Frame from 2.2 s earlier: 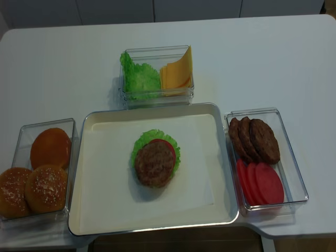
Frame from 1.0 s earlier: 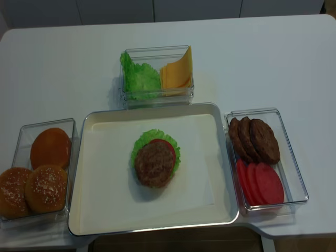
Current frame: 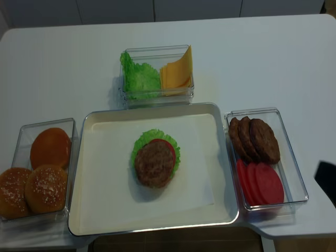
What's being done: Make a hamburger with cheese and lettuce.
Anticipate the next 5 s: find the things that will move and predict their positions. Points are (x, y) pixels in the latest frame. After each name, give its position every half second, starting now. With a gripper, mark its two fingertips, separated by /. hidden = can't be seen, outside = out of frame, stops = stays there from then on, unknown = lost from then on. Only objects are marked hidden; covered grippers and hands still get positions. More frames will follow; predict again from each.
yellow cheese slice: (180, 71) (180, 71) (180, 71) (180, 71) (180, 71) (181, 71) (181, 70) (181, 70) (182, 69) (182, 66) (183, 60)
black robot gripper: (315, 177)/(320, 162) (270, 95)/(274, 80) (231, 43)/(232, 31) (197, 39)/(197, 29) (188, 54)/(187, 46) (189, 59)/(189, 51) (190, 59)/(189, 51) (190, 58)/(189, 51) (190, 57)/(190, 50) (189, 54)/(189, 47) (188, 47)/(188, 39)

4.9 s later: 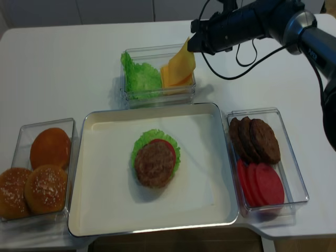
yellow cheese slice: (182, 63) (186, 47) (188, 35) (178, 57) (162, 99) (145, 142) (141, 164) (144, 164) (145, 163) (149, 164) (153, 163)
black robot gripper: (188, 51)/(188, 44) (188, 34)/(188, 26) (189, 19)/(188, 10) (178, 39)/(177, 29) (160, 81)/(158, 71) (142, 124)/(139, 113) (136, 150)/(133, 139) (139, 150)/(135, 140) (144, 145)/(140, 137) (150, 145)/(146, 139) (158, 144)/(154, 140)

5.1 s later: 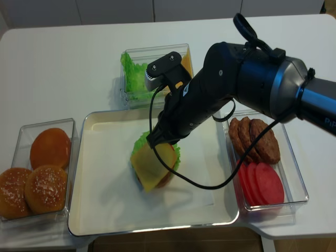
black robot gripper: (160, 144)/(156, 140) (160, 145)/(156, 141) (162, 147)/(155, 141) (166, 149)/(153, 140) (179, 143)/(164, 131) (235, 119)/(225, 105) (291, 114)/(285, 94) outside outside outside outside

